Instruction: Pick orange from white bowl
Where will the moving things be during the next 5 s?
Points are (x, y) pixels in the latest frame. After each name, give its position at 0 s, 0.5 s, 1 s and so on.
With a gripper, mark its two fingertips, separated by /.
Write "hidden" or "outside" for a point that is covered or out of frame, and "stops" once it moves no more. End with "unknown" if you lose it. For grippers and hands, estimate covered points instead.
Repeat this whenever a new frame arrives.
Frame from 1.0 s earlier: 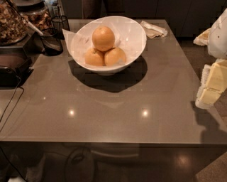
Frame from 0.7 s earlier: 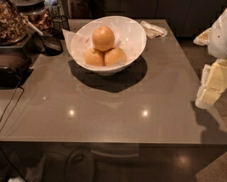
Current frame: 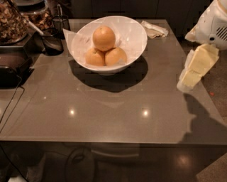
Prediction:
white robot gripper with yellow fingers: (182, 89)/(186, 38) (167, 73)/(176, 33) (156, 65)/(166, 29) (144, 58)/(156, 24) (124, 47)/(138, 15) (121, 46)/(134, 15) (110, 42)/(124, 15) (102, 40)/(120, 15) (99, 38)/(120, 16) (97, 41)/(115, 21) (95, 45)/(113, 25)

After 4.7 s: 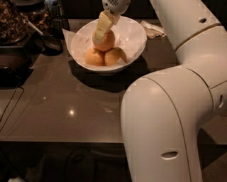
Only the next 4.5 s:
orange: (104, 38) (104, 38) (103, 39) (103, 39) (105, 37) (108, 35) (111, 32) (109, 32) (107, 33) (106, 33)
white robot gripper with yellow fingers: (97, 42)/(114, 23) (95, 46)/(112, 27) (95, 49)/(111, 29) (96, 52)/(109, 31) (99, 50)/(110, 29) (102, 47)/(112, 25) (105, 43)/(113, 22) (103, 44)/(111, 22) (100, 45)/(109, 22) (98, 46)/(107, 22)

